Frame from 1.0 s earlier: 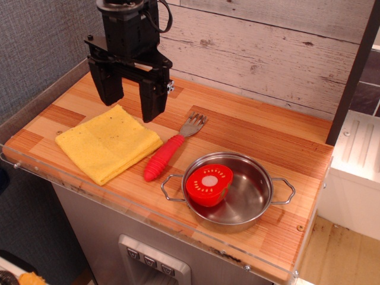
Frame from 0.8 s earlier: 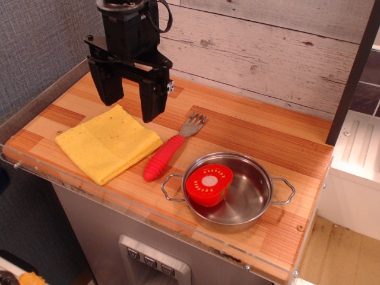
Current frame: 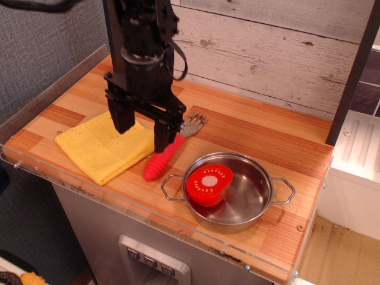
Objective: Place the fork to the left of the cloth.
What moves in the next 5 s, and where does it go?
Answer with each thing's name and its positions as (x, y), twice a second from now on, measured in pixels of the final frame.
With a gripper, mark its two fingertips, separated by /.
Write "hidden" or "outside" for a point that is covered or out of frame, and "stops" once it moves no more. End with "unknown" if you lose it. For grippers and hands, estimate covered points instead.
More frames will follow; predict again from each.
red-handled fork: (174, 146) (174, 146) (173, 146) (176, 149) (179, 153) (141, 118) (71, 89) (61, 98) (72, 112) stops
steel pot: (228, 191) (230, 193) (235, 195) stops
black robot gripper: (125, 130)/(162, 149) (136, 141)/(172, 161) (151, 156)/(188, 176) (158, 155)/(187, 171) (168, 154)/(185, 163) (134, 115)/(151, 123) (61, 88)/(79, 96) (51, 98)/(68, 106) (62, 111)/(78, 119) (58, 104)/(81, 112) (50, 74)/(87, 80)

